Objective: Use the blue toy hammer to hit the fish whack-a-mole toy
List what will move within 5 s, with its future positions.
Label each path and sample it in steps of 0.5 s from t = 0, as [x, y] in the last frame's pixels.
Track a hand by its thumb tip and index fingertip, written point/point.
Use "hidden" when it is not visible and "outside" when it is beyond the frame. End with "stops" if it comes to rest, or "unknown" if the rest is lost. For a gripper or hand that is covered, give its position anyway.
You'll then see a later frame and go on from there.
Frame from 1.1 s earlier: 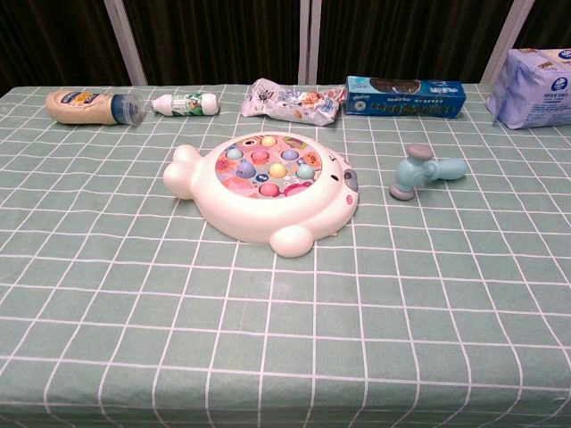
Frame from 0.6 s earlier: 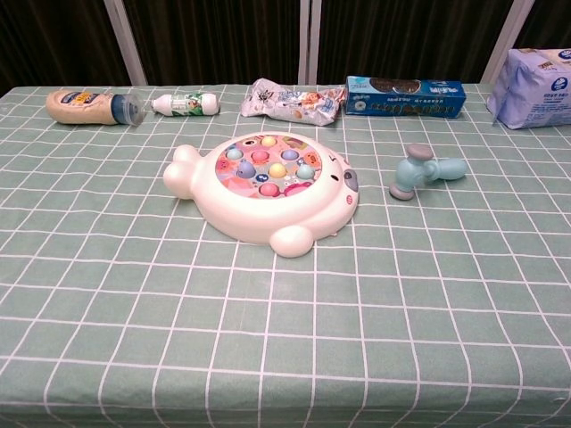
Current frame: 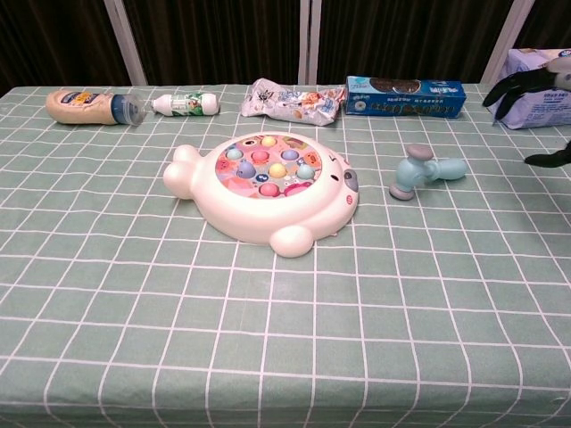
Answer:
blue toy hammer: [426, 171] [425, 170] [425, 170] [426, 172] [427, 173] [426, 171] [405, 138] [358, 125] [332, 121] [322, 112] [305, 108]
robot hand: [525, 160]/[484, 104] [439, 173]/[417, 139] [421, 178]/[407, 149] [427, 183]/[416, 152] [428, 180]/[418, 154] [426, 179]/[418, 156] [404, 146]/[391, 119] [354, 132]/[335, 105] [326, 127]/[307, 101] [316, 117]/[297, 91] [299, 113]/[279, 87]

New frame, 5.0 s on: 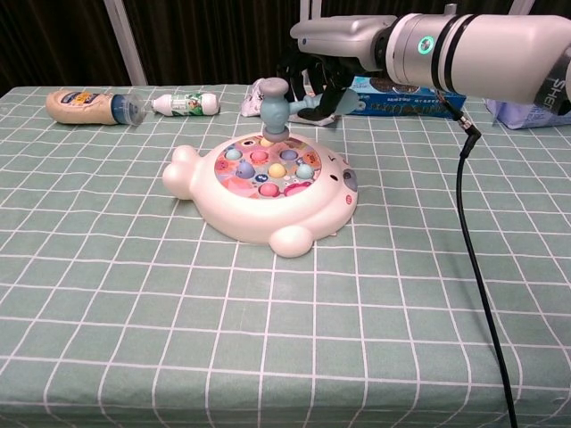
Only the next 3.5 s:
blue toy hammer: [305, 108] [285, 128] [352, 100] [426, 147] [425, 169] stops
robot hand: [299, 113]/[279, 87] [279, 136]/[260, 109] [344, 108]/[327, 80] [420, 154]/[408, 128] [423, 177]/[410, 147] [426, 183]/[409, 146] outside outside

